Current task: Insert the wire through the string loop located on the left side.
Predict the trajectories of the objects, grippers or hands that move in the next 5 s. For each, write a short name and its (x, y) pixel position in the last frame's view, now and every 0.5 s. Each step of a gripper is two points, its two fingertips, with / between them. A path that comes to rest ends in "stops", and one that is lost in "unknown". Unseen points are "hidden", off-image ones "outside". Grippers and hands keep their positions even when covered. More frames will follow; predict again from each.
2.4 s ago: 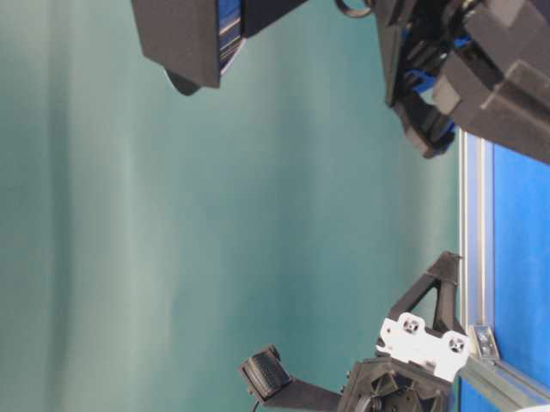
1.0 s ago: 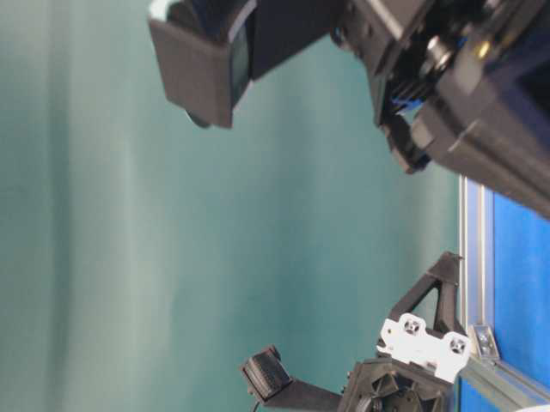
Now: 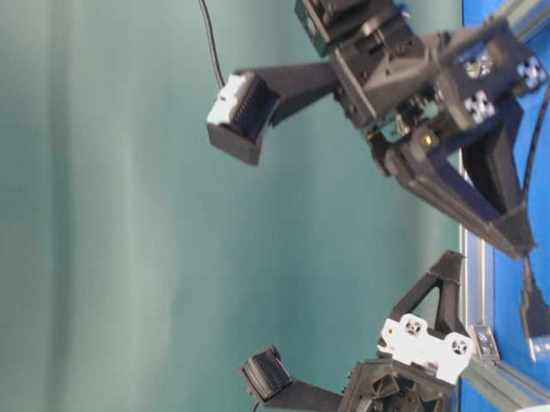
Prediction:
black USB cable: (528, 263) (539, 303) (542, 313) (542, 313) (543, 319) (545, 347) (545, 381) (546, 389) (548, 398) stops
left gripper: (463, 256)/(450, 251) (463, 256)/(450, 251) (463, 256)/(450, 251) (463, 256)/(450, 251) (463, 256)/(450, 251) (463, 256)/(450, 251) (464, 273)/(451, 268) (464, 321)/(452, 316) (465, 370)/(454, 364) (470, 401)/(459, 396) (474, 410)/(465, 408)
right gripper: (528, 251)/(519, 256) (540, 290)/(531, 295) (543, 300)/(535, 305) (543, 300)/(535, 305) (544, 305)/(535, 309) (545, 335)/(537, 339) (546, 378)/(538, 381) (547, 383)/(539, 387) (548, 389)/(541, 392) stops

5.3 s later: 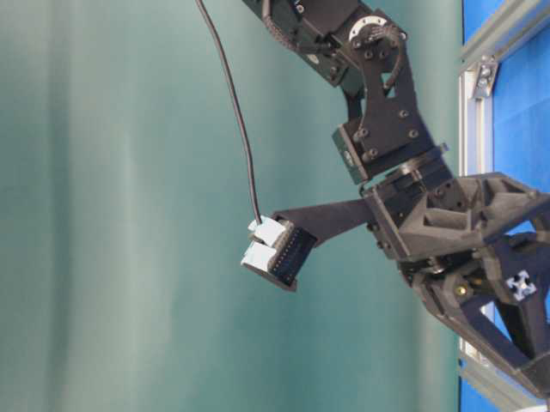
black USB cable: (548, 402) (548, 402) (548, 402) (547, 402) (547, 402) (547, 402) (547, 401) (547, 395) (544, 383) (538, 393) (540, 401)
right gripper: (548, 391)/(541, 395) (548, 391)/(541, 395) (548, 392)/(541, 395) (548, 392)/(541, 396) (548, 392)/(541, 396) (548, 392)/(540, 395) (548, 393)/(537, 393) (548, 396)/(531, 389) (548, 402)/(521, 380) (548, 390)/(530, 371) (548, 379)/(534, 363)

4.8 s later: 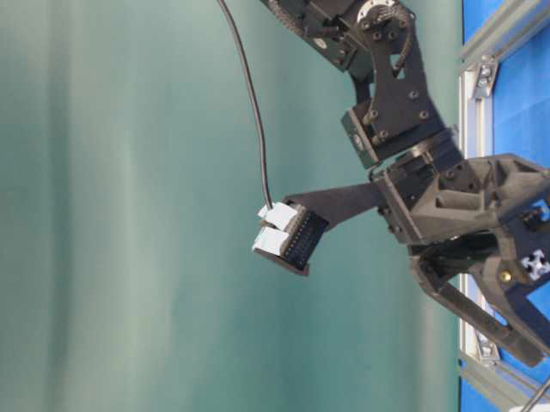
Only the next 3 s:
black USB cable: (536, 397) (543, 404) (544, 406) hidden hidden hidden hidden
right gripper: (548, 378)/(535, 362) (548, 380)/(532, 365) (548, 381)/(530, 366) (525, 382)/(507, 369) (464, 386)/(451, 378) (412, 379)/(403, 373) (367, 364)/(360, 361)

